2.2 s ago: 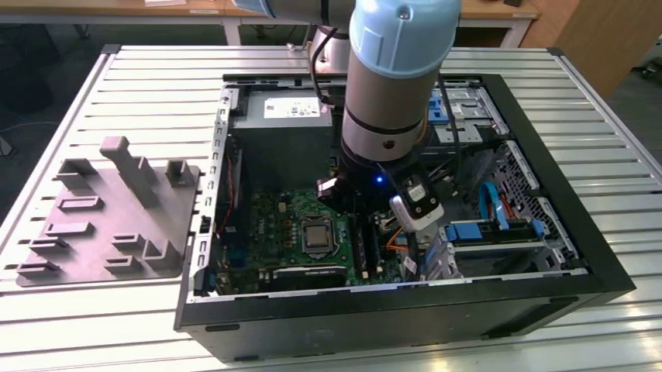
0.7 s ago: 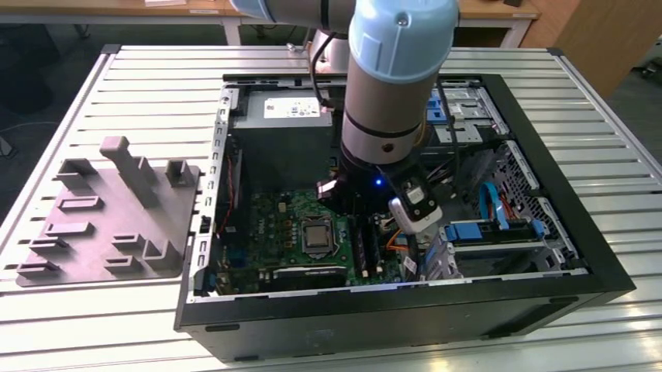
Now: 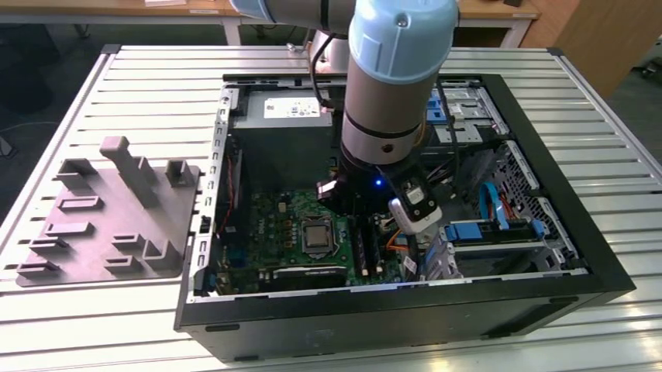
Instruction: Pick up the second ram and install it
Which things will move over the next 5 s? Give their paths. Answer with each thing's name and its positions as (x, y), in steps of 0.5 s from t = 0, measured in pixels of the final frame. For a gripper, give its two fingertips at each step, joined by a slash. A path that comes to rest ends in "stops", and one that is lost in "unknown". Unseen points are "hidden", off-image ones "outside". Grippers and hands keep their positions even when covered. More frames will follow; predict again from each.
gripper: (361, 228)/(360, 228) (363, 228)/(358, 228) (364, 224)/(359, 224) (366, 216)/(360, 217) (367, 212)/(361, 213) stops

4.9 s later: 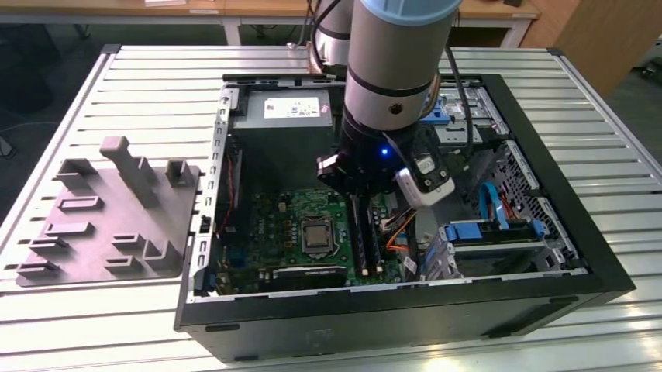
gripper: (364, 209)/(364, 209) (363, 205)/(363, 205) (362, 202)/(362, 202) (361, 199)/(361, 199) stops

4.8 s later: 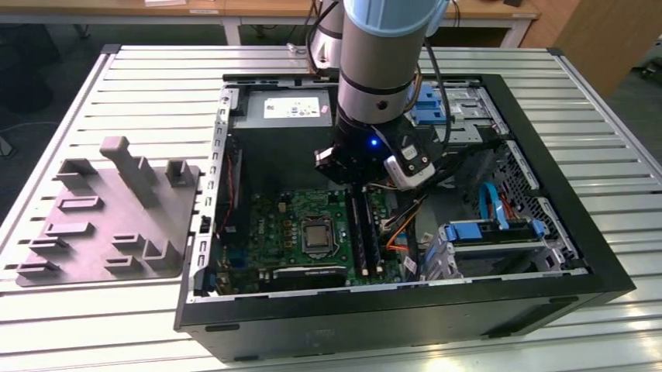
gripper: (357, 196)/(357, 196) (357, 197)/(357, 197) (357, 198)/(357, 198) (357, 199)/(357, 199) (357, 199)/(356, 199) (357, 198)/(357, 198) (358, 193)/(358, 193) (358, 193)/(358, 193) (359, 201)/(359, 201) (361, 210)/(361, 210) (363, 221)/(363, 221)

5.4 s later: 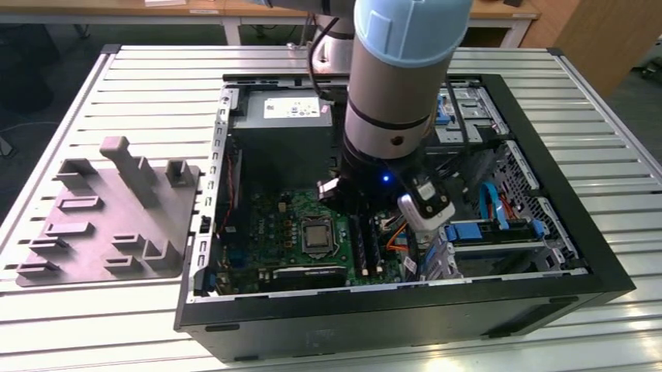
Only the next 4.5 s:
gripper: (364, 228)/(364, 228) (365, 234)/(365, 234) (365, 240)/(365, 240) (366, 246)/(366, 246) (366, 249)/(366, 249) stops

